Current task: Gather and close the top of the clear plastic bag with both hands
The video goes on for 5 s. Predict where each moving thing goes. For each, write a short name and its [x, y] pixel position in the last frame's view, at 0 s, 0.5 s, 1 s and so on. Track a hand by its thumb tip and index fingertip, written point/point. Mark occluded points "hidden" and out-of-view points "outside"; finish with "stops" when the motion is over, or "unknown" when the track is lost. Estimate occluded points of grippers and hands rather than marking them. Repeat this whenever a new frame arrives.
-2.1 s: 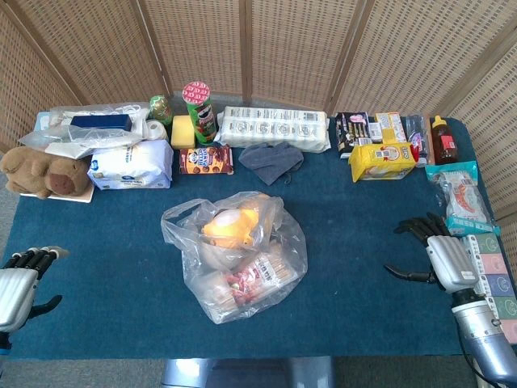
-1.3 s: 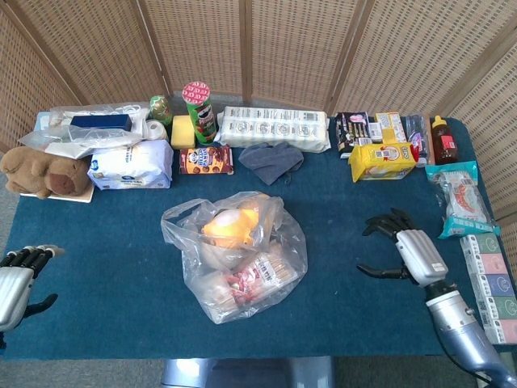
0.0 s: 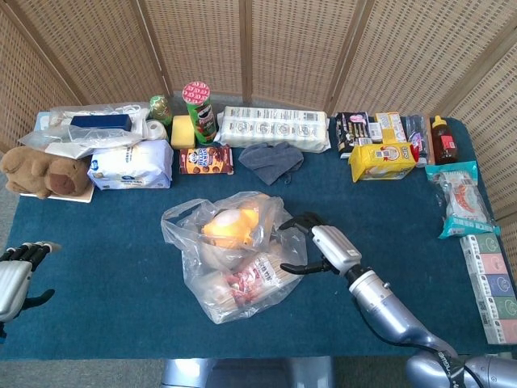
clear plastic bag with contents: [238, 255] [238, 255] [238, 255] [236, 255] [233, 254] [235, 253] [238, 250] [246, 245] [255, 243] [261, 248] [258, 250]
left robot hand: [53, 291]/[61, 247] [50, 293]/[57, 249] [47, 294]/[52, 250] [50, 293]/[56, 250] [55, 292]/[62, 248] [59, 291]/[66, 247] [65, 288]/[73, 244] [73, 282]/[84, 239] [79, 273]/[90, 231] [98, 254]/[113, 211] [137, 234]/[158, 189]
right robot hand: [281, 265]/[279, 228] [261, 274]/[262, 236] [238, 274]/[230, 250] [235, 259]/[215, 257] [261, 224]/[231, 250] [289, 196]/[249, 239] [321, 173]/[282, 191] [356, 159]/[312, 177] [366, 159]/[320, 174] [357, 175]/[316, 186] [354, 185]/[313, 193]

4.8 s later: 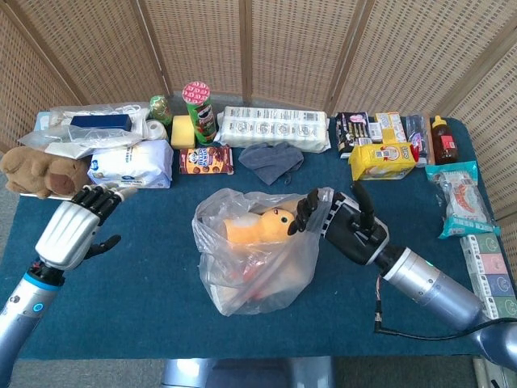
left robot hand: [120, 237]/[137, 190] [172, 229]/[198, 186] [206, 226]/[225, 191] [218, 213]/[225, 193] [222, 209]/[226, 191] [229, 208]/[232, 183] [237, 200]/[242, 154] [243, 202]/[252, 151] [248, 200]/[258, 149] [255, 201]/[270, 149] [263, 202]/[281, 151]
right robot hand: [355, 183]/[313, 191] [351, 189]/[311, 197] [349, 193]/[309, 199] [350, 193]/[311, 198] [346, 196]/[309, 196] [331, 209]/[279, 210] [319, 213]/[267, 213] [314, 209]/[260, 210] [307, 206]/[252, 211] [295, 204]/[242, 210] [288, 202]/[234, 213]

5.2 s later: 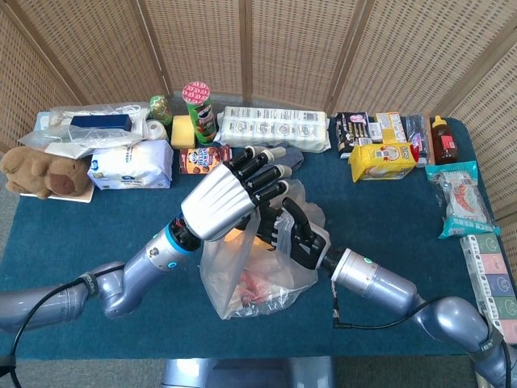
left robot hand: [267, 202]/[285, 151] [273, 204]/[292, 153] [276, 204]/[294, 152] [276, 203]/[295, 151] [276, 202]/[295, 150] [275, 203]/[294, 151] [275, 203]/[293, 151] [275, 203]/[294, 151] [276, 201]/[296, 149] [272, 201]/[290, 147] [260, 200]/[280, 144]
right robot hand: [286, 200]/[231, 215] [287, 200]/[229, 218] [283, 201]/[226, 223] [278, 204]/[221, 230] [272, 206]/[217, 239] [272, 205]/[219, 235] [272, 201]/[222, 230] [271, 202]/[220, 230] [266, 209]/[209, 243] [263, 210]/[209, 252] [265, 205]/[214, 253]

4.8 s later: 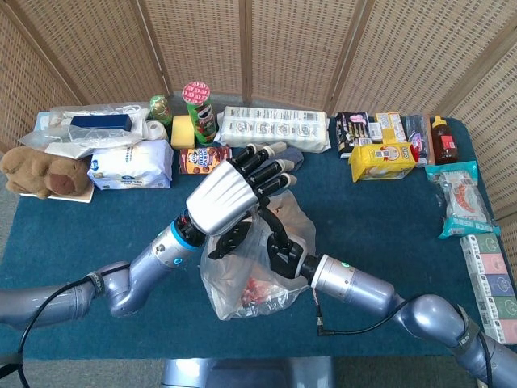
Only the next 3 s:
clear plastic bag with contents: [258, 254] [258, 254] [259, 252] [260, 252] [259, 252] [259, 251] [270, 242]
left robot hand: [267, 200]/[285, 145] [250, 201]/[271, 142] [234, 200]/[253, 139] [214, 210]/[232, 145] [177, 210]/[181, 141] [130, 221]/[119, 152] [92, 264]/[76, 201]
right robot hand: [261, 209]/[210, 255] [271, 200]/[221, 250] [282, 190]/[230, 241] [292, 184]/[235, 236] [294, 176]/[250, 206] [308, 168]/[263, 193] [313, 172]/[289, 171]

